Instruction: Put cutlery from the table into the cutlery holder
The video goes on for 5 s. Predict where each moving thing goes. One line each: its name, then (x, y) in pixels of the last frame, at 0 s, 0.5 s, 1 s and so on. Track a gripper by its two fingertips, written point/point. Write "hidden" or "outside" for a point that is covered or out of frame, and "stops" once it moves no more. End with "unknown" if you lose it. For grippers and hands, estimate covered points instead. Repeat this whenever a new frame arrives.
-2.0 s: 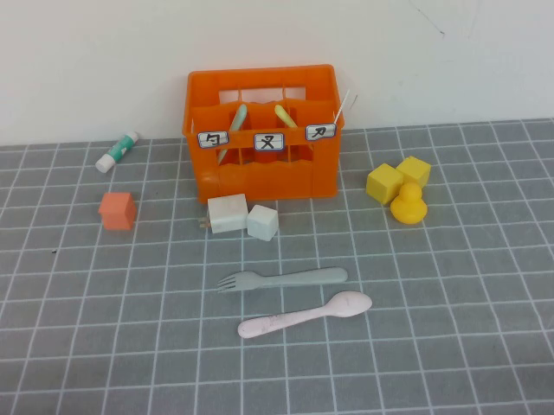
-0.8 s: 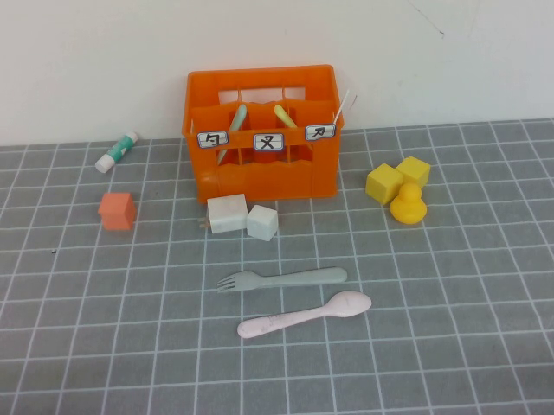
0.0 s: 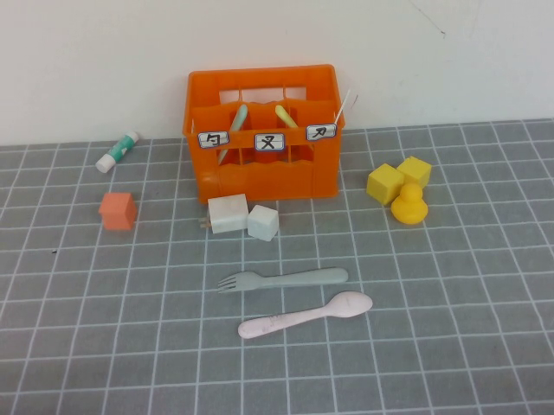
grey plastic fork: (283, 279) (283, 279) (283, 279) (283, 279) (283, 279) (283, 279) (284, 276) (223, 256) hidden (265, 45) (258, 50)
robot's right gripper: outside outside (487, 278)/(487, 278) (339, 265)/(334, 249) (286, 272)/(281, 250) (276, 293)/(272, 271) (272, 280)/(273, 272) (216, 256)/(220, 248) (227, 81)/(238, 77) (272, 5)/(284, 3) (242, 4)/(253, 1)

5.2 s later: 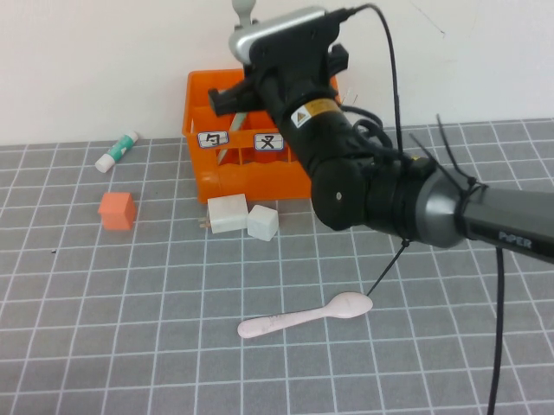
grey plastic fork: (253, 54) (256, 73) (273, 108) (284, 123) stops
robot's right gripper: (243, 33)/(253, 30) (248, 72)/(260, 68) (248, 57)/(264, 50) (301, 83)/(304, 81) (436, 206)/(436, 206) (544, 325)/(544, 325) outside outside outside stops

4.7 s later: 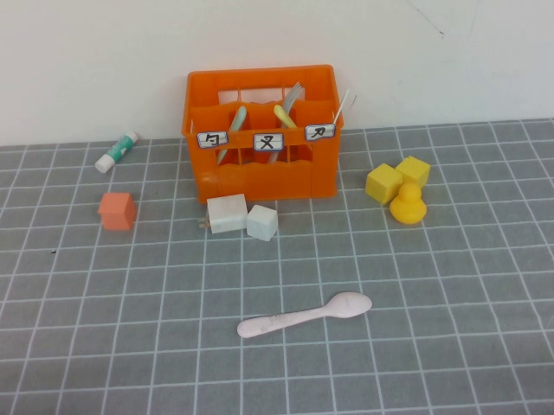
pink plastic spoon: (306, 315) (306, 315) (306, 315) (306, 315) (306, 315) (306, 315) (306, 315) (306, 315) (306, 314) (293, 271) (262, 214)
robot's left gripper: outside outside outside outside (49, 294)/(49, 294) (186, 257)/(187, 258) (271, 286)/(275, 322) (283, 302)/(286, 333) (287, 317)/(288, 328) (269, 293)/(271, 304) (242, 234)/(249, 247)

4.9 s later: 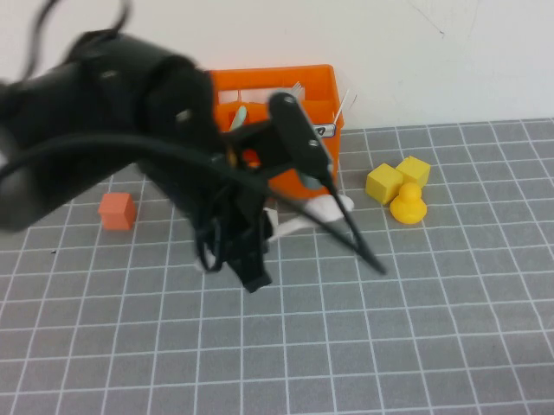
pink plastic spoon: (275, 232) (210, 145) (158, 78) (158, 42) (190, 58) (215, 110) (227, 125) stops
robot's left gripper: (251, 237)/(257, 249) (207, 182)/(220, 190) (160, 93)/(173, 95) (154, 56)/(166, 56) (198, 66)/(208, 67) (183, 78)/(210, 81) (124, 10)/(125, 10) outside outside outside outside

